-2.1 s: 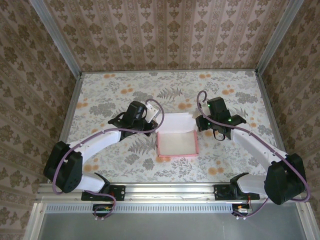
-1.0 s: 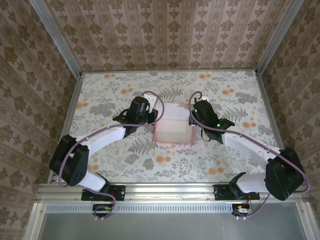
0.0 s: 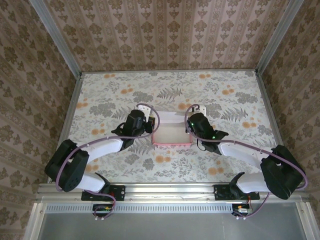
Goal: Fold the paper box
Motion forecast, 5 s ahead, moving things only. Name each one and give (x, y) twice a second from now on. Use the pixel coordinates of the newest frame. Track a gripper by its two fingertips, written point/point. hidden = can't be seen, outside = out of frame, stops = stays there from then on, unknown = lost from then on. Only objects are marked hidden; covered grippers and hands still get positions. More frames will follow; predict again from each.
pink paper box: (172, 130) (173, 134) (173, 134) (173, 135) (172, 136) (173, 135) (175, 135) (175, 135) (177, 135) stops
robot's left gripper: (154, 118)/(154, 118) (153, 125)/(153, 125) (153, 130)/(153, 130) (153, 131)/(153, 131) (148, 133)/(155, 136) (143, 133)/(151, 138) (147, 135)/(153, 136) (154, 138)/(161, 139) (157, 139)/(161, 139) (158, 140)/(161, 140) (158, 137)/(160, 137)
robot's right gripper: (190, 119)/(191, 119) (190, 126)/(192, 126) (187, 130)/(194, 129) (185, 134)/(196, 131) (161, 119)/(172, 117) (162, 129)/(173, 128) (166, 138)/(177, 138) (166, 138)/(176, 138) (166, 138)/(176, 138) (166, 139)/(176, 138) (167, 142)/(177, 142)

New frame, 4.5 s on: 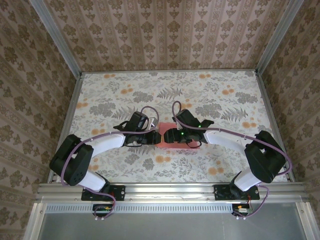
robot's left gripper: (158, 140)/(161, 140) (158, 137)/(160, 137) (160, 138)/(163, 138) (157, 139)/(168, 141) (155, 140)/(168, 142) (157, 141)/(170, 143) (158, 135)/(170, 138) (155, 132)/(167, 132) (153, 134)/(165, 129) (153, 135)/(166, 131) (147, 132)/(161, 131)
robot's right gripper: (166, 139)/(176, 139) (167, 142)/(177, 142) (169, 140)/(180, 140) (190, 142)/(204, 146) (187, 144)/(200, 148) (185, 142)/(197, 146) (185, 140)/(197, 143) (186, 132)/(197, 135) (186, 129)/(196, 132) (186, 132)/(196, 136) (189, 133)/(200, 135)

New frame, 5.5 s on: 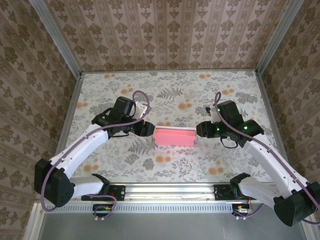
robot's left gripper: (148, 127)/(154, 130) (151, 126)/(155, 128) (152, 127)/(154, 129) (154, 129)/(154, 129) (155, 129)/(155, 129) (155, 131)/(155, 131) (155, 132)/(155, 132) (155, 133)/(155, 133) stops
robot's right gripper: (197, 130)/(203, 129) (197, 131)/(202, 130) (197, 132)/(200, 131) (196, 132)/(197, 132) (195, 133)/(196, 133) (195, 134)/(196, 134) (197, 134)/(198, 134) (198, 134)/(199, 134) (197, 135)/(198, 135) (198, 134)/(198, 134) (199, 137)/(200, 137)

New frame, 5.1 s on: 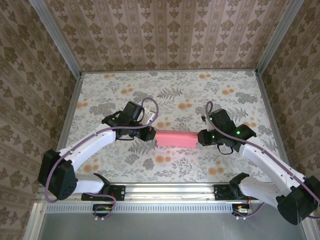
robot's left gripper: (155, 135)/(155, 135) (155, 135)/(155, 135) (155, 136)/(156, 136) (157, 133)/(158, 133) (162, 133)/(162, 133) (162, 133)/(163, 133) (162, 132)/(162, 132) (163, 131)/(163, 131) (163, 131)/(163, 131) (163, 131)/(163, 131) (160, 129)/(161, 130)
robot's right gripper: (199, 138)/(201, 137) (197, 130)/(198, 130) (194, 134)/(194, 134) (193, 135)/(194, 135) (193, 135)/(194, 135) (194, 133)/(194, 133) (194, 134)/(195, 134) (184, 130)/(194, 127) (177, 136)/(189, 125) (176, 139)/(184, 130) (176, 140)/(180, 134)

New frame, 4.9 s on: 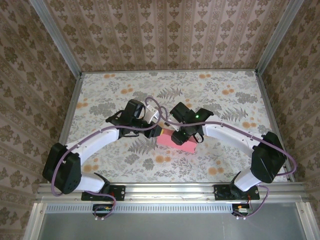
pink paper box: (177, 140) (179, 137) (175, 130) stops
robot's left gripper: (162, 131)/(162, 131) (144, 118)/(147, 119) (127, 119)/(131, 120) (123, 119)/(128, 120) (125, 119)/(131, 120) (112, 116)/(129, 116) (102, 117)/(119, 118) (96, 113)/(114, 113) stops
robot's right gripper: (176, 140)/(181, 133) (179, 138)/(182, 134) (176, 127)/(179, 122) (166, 138)/(171, 127) (159, 143)/(172, 129) (185, 120)/(204, 115) (220, 113)/(239, 115) (220, 112)/(238, 114) (218, 108)/(236, 109) (217, 111)/(234, 112) (215, 110)/(232, 111)

